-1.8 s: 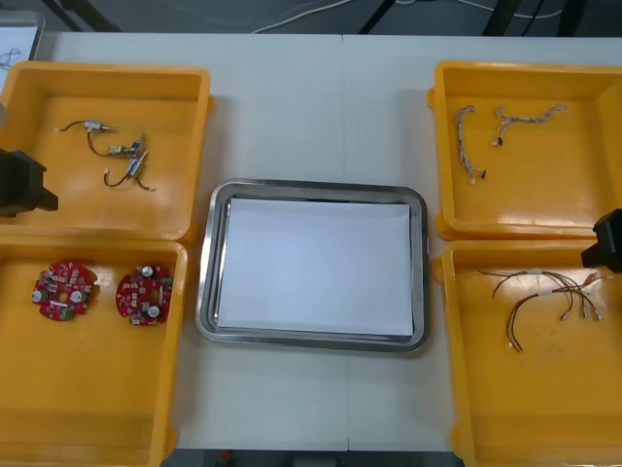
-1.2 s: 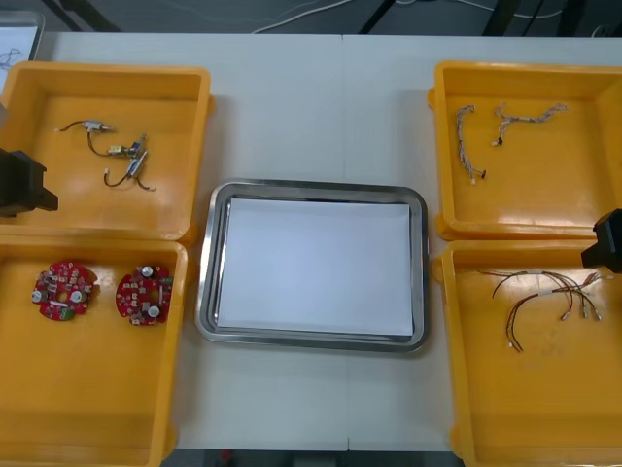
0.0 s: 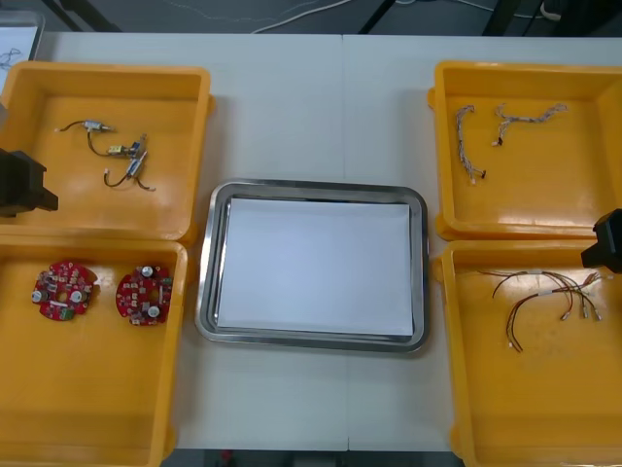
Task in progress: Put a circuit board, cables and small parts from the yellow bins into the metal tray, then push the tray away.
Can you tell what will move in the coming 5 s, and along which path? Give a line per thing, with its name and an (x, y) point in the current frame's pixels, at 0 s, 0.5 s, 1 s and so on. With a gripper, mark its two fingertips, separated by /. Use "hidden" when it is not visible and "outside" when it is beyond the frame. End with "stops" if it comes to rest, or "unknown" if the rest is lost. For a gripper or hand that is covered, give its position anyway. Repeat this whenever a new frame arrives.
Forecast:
robot's left gripper: (54, 205)/(18, 212) (54, 205)/(18, 212) (54, 205)/(18, 212) (54, 205)/(18, 212) (54, 205)/(18, 212) (54, 205)/(18, 212) (44, 231)/(6, 235) (33, 232)/outside outside (16, 294)/outside (52, 297)/(21, 291)
robot's right gripper: (585, 264)/outside (585, 264)/outside (585, 264)/outside (585, 264)/outside (585, 264)/outside (585, 264)/outside (588, 281)/outside (558, 286)/(595, 300) (515, 301)/(547, 320) (508, 317)/(537, 339) (503, 320)/(531, 340)

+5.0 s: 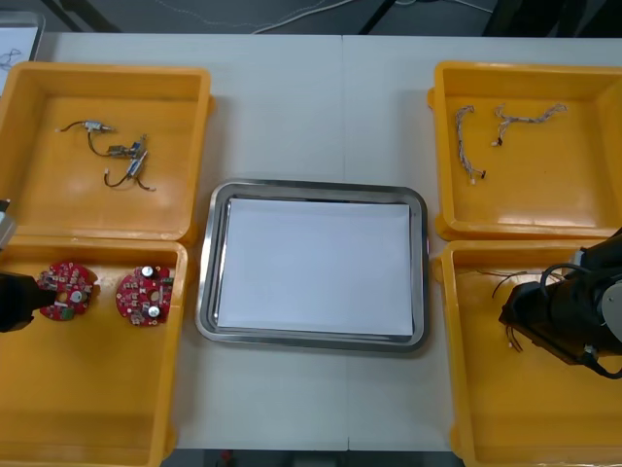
round red circuit board: (64, 290) (64, 290) (64, 290) (64, 290) (64, 290) (64, 290) (64, 290) (67, 287) (57, 285) (16, 286) (6, 293)
multicoloured wire harness: (548, 306) (548, 306) (547, 306) (543, 306) (548, 309) (562, 317) (563, 348) (559, 361) (543, 359) stops
robot's left gripper: (52, 297)/(21, 291) (72, 305)/(42, 301) (66, 315)/(38, 306) (82, 322)/(54, 312) (76, 323)/(54, 315) (78, 323)/(57, 316) (78, 320)/(59, 313) (71, 313)/(68, 312) (62, 311)/(58, 309) (15, 316)/(11, 315) (3, 327)/outside
robot's right gripper: (503, 320)/(531, 340) (495, 324)/(523, 341) (495, 327)/(520, 343) (505, 335)/(506, 335) (513, 339)/(514, 340) (536, 347)/(537, 347) (543, 386)/(543, 387) (541, 404)/(547, 407) (529, 389)/(565, 410) (534, 334)/(567, 355) (535, 324)/(563, 353)

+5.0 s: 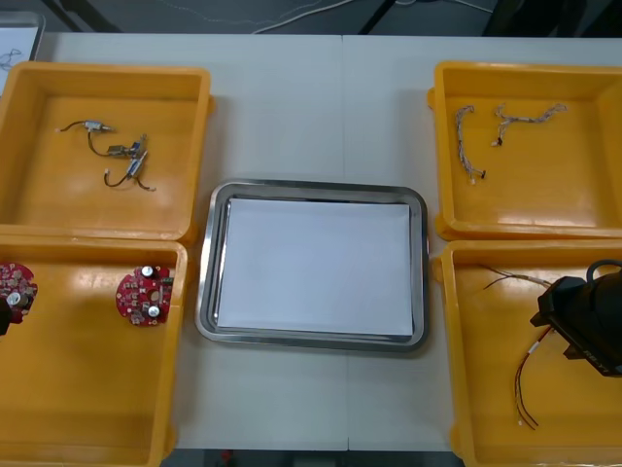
round red circuit board: (6, 293) (62, 261) (93, 257) (123, 256) (152, 257) (181, 258) (211, 266) hidden hidden hidden hidden
multicoloured wire harness: (543, 359) (543, 359) (543, 359) (541, 357) (538, 353) (534, 350) (533, 347) (548, 337) (566, 314) (583, 298) (610, 288)
multicoloured wire harness: (538, 290) (538, 290) (538, 290) (538, 290) (538, 290) (538, 290) (538, 290) (538, 290) (538, 274) stops
robot's left gripper: (3, 327)/outside (62, 293)/(58, 292) (91, 293)/(86, 292) (132, 295)/(128, 295) (169, 287)/(164, 286) (189, 289)/(185, 289) (221, 301)/(216, 301) (233, 305)/(228, 304) (250, 309)/(245, 308) (260, 305)/(256, 305) (255, 307)/(251, 306)
robot's right gripper: (535, 324)/(563, 353) (523, 320)/(548, 348) (519, 333)/(544, 359) (503, 334)/(527, 359) (503, 335)/(527, 360) (512, 344)/(518, 351) (515, 347)/(516, 347) (532, 339)/(533, 339) (560, 310)/(561, 310) (582, 291)/(582, 292) (607, 290)/(608, 291)

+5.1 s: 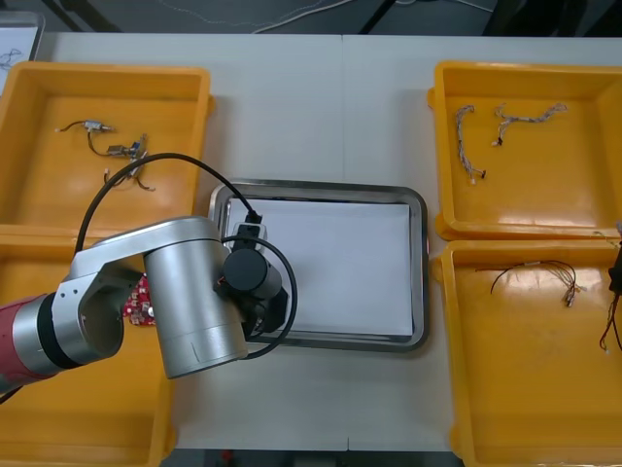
multicoloured wire harness: (616, 286) (620, 261) (620, 261) (558, 266) (496, 270) (428, 279) (375, 284) (357, 297) (344, 300) stops
robot's left gripper: (256, 307)/(251, 306) (272, 306)/(240, 303) (257, 292)/(221, 290) (197, 237)/(159, 237) (153, 197)/(118, 201) (137, 172)/(106, 171) (130, 158)/(100, 160) (137, 165)/(109, 161) (139, 158)/(112, 155) (147, 169)/(120, 162) (140, 171)/(130, 168)
robot's right gripper: (614, 288)/(615, 289) outside outside (583, 297)/(584, 297) (504, 289)/(504, 289) (437, 293)/(437, 292) (380, 296)/(381, 295) (362, 306)/(362, 306) (350, 311)/(350, 307) (343, 323)/(349, 291) (362, 319)/(375, 286)

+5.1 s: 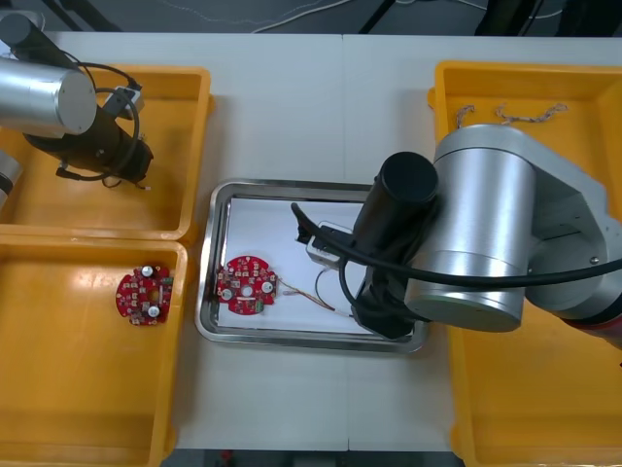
small solenoid with black lead: (128, 169) (125, 172) (108, 165) (123, 169) (160, 181) (190, 211) hidden hidden hidden hidden hidden
robot's left gripper: (139, 171)/(130, 169) (137, 176)/(128, 173) (124, 163)/(115, 160) (127, 157)/(118, 154) (175, 166)/(164, 166) (218, 209)/(206, 211) (239, 209)/(228, 210) (241, 208)/(231, 208) (241, 213)/(231, 213) (244, 215)/(232, 215) (253, 219)/(223, 219)
robot's right gripper: (369, 313)/(384, 280) (397, 289)/(427, 267) (460, 276)/(497, 268) (528, 250)/(568, 253) (553, 233)/(590, 244) (545, 186)/(581, 198) (531, 174)/(566, 185) (522, 152)/(554, 164) (488, 149)/(517, 158) (466, 163)/(492, 172) (460, 171)/(482, 179)

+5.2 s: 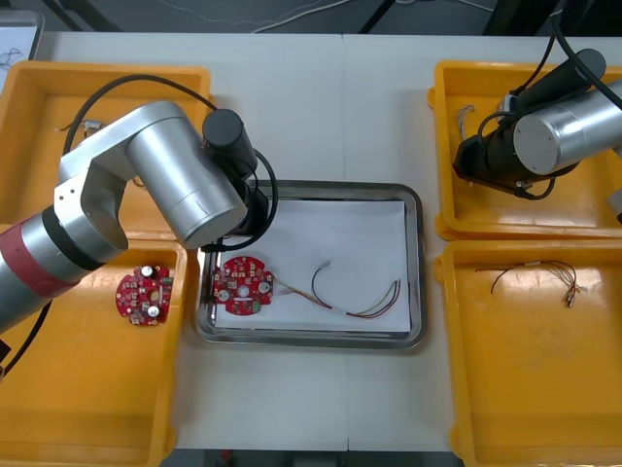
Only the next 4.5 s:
twisted grey cable: (466, 147) (475, 152) (502, 162) (518, 176) (518, 182) stops
robot's left gripper: (252, 222)/(222, 221) (235, 204)/(201, 207) (200, 180)/(164, 180) (132, 152)/(96, 153) (70, 122)/(34, 125) (74, 127)/(40, 123) (101, 138)/(72, 127) (93, 169)/(72, 150) (97, 160)/(82, 138) (109, 151)/(93, 130)
robot's right gripper: (468, 175)/(472, 176) (472, 180)/(474, 181) (515, 188)/(517, 189) (541, 189)/(551, 192) (534, 183)/(565, 190) (531, 175)/(561, 173) (502, 166)/(529, 163) (506, 177)/(531, 170) (498, 183)/(523, 177) (510, 180)/(511, 179)

